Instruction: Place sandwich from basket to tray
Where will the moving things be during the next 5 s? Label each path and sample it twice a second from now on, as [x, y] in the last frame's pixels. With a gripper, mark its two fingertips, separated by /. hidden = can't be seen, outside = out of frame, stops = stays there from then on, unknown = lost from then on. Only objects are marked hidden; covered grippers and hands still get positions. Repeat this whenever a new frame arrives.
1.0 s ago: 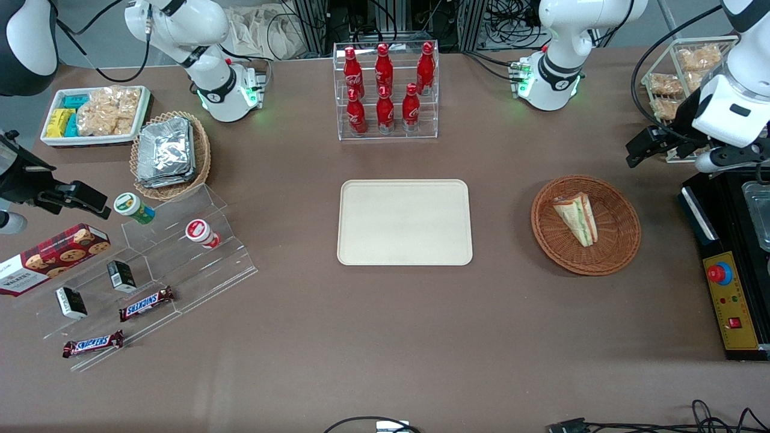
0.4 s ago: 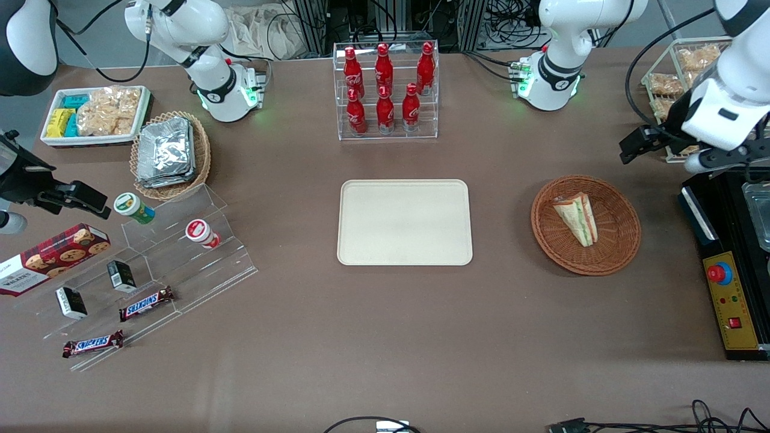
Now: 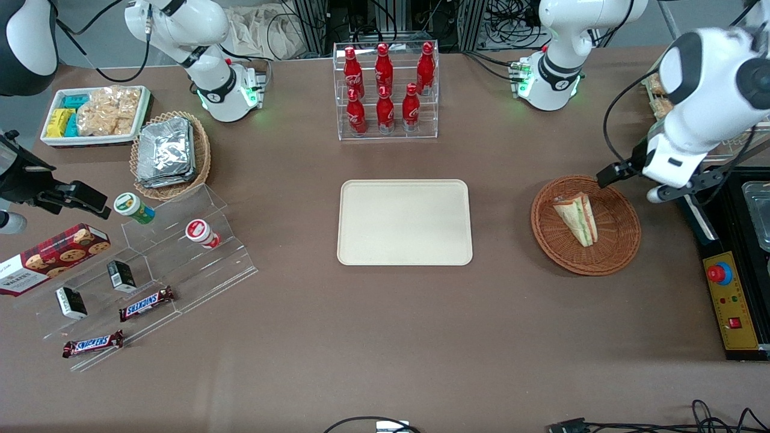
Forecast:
wrapped triangular sandwich: [577, 218] [577, 218] [577, 218] [578, 218] [584, 216] [621, 190] [627, 171] [554, 184] [481, 198] [444, 212] [446, 227]
gripper: [601, 185]/[636, 173] [579, 212]/[609, 199] [566, 219]/[593, 207] [567, 217]/[585, 209] [577, 214]/[583, 211] [621, 178]/[629, 175] [635, 165]/[642, 163] [504, 162]/[512, 160] [438, 172]/[445, 171] [434, 205]/[440, 204] [443, 219]/[449, 219]

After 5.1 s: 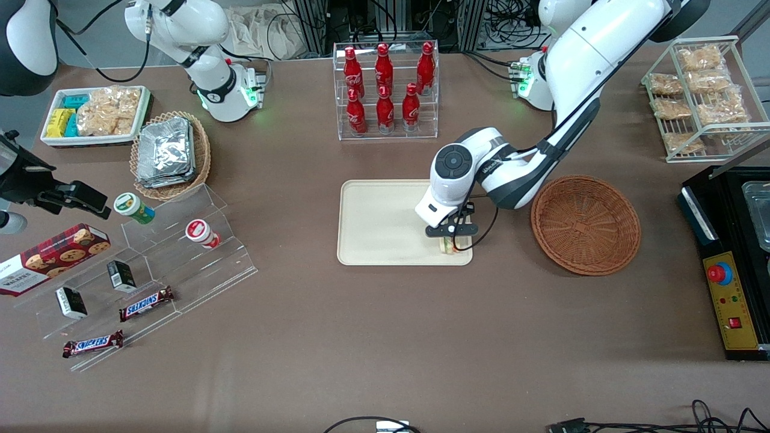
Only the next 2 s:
gripper: [444, 220]/[449, 219] [437, 220]/[455, 219] [431, 222]/[463, 220] [439, 225]/[474, 219] [529, 209]/[571, 202]

